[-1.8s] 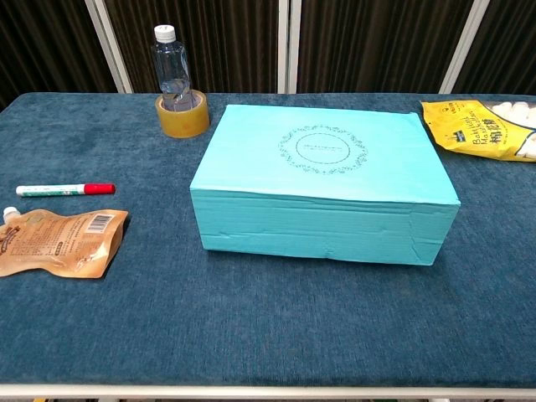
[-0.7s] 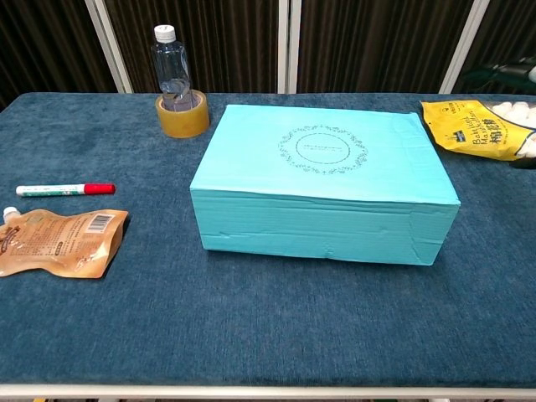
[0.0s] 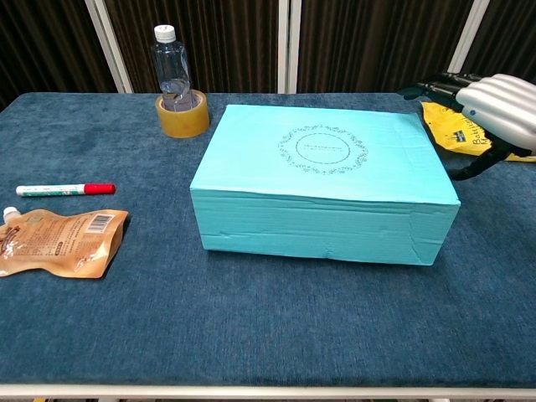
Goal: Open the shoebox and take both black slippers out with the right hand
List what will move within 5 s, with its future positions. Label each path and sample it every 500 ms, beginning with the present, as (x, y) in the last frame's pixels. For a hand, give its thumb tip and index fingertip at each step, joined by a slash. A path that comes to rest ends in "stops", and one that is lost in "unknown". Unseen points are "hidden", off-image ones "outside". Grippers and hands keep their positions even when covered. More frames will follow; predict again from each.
turquoise shoebox: (324, 181) (320, 181) (318, 175) (321, 145) (328, 132) (325, 134) (320, 148) (317, 165) (317, 165) (317, 165) (320, 159)
black slipper: hidden hidden hidden (337, 168) (339, 168) (339, 167) (339, 164) (338, 160) (338, 160) (338, 160) (338, 153)
black slipper: hidden hidden hidden (309, 181) (310, 182) (310, 182) (310, 179) (309, 175) (309, 175) (309, 175) (314, 169)
five-fingered robot hand: (447, 174)/(399, 92) (448, 173)/(394, 110) (448, 165)/(395, 122) (446, 131)/(412, 115) (440, 97)/(419, 125) (428, 83)/(420, 128) (430, 96)/(429, 110) (455, 129)/(427, 75) (441, 145)/(391, 69) (391, 183)/(346, 112) (385, 168)/(344, 123)

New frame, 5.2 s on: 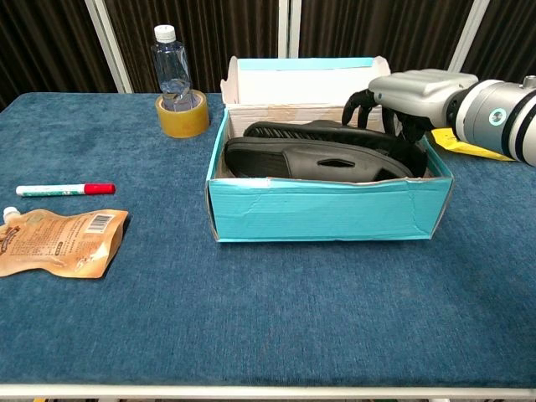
black slipper: (338, 148) (352, 124) (423, 59) (498, 29) (496, 69) (494, 125) (494, 164) (487, 172) (467, 202) stops
five-fingered robot hand: (388, 157)/(344, 122) (377, 106)/(346, 88) (424, 18)/(389, 4) (507, 0)/(469, 0) (513, 29)/(477, 17) (496, 118)/(446, 88) (497, 178)/(420, 110) (471, 201)/(396, 122) (448, 196)/(373, 109) (383, 176)/(330, 91) (335, 190)/(288, 122)

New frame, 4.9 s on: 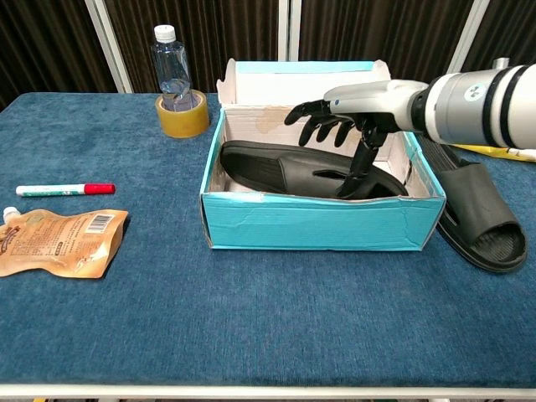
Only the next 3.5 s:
turquoise shoebox: (319, 160) (312, 161) (305, 160) (302, 159) (302, 159) (303, 156) (306, 151) (306, 151)
black slipper: (313, 172) (310, 157) (318, 117) (304, 90) (286, 170) (264, 239) (280, 229) (280, 229)
five-fingered robot hand: (339, 194)/(286, 122) (321, 175)/(293, 120) (326, 136)/(302, 84) (328, 116)/(291, 47) (326, 200)/(279, 126) (322, 257)/(263, 195) (341, 254)/(259, 156) (449, 137)/(395, 38)

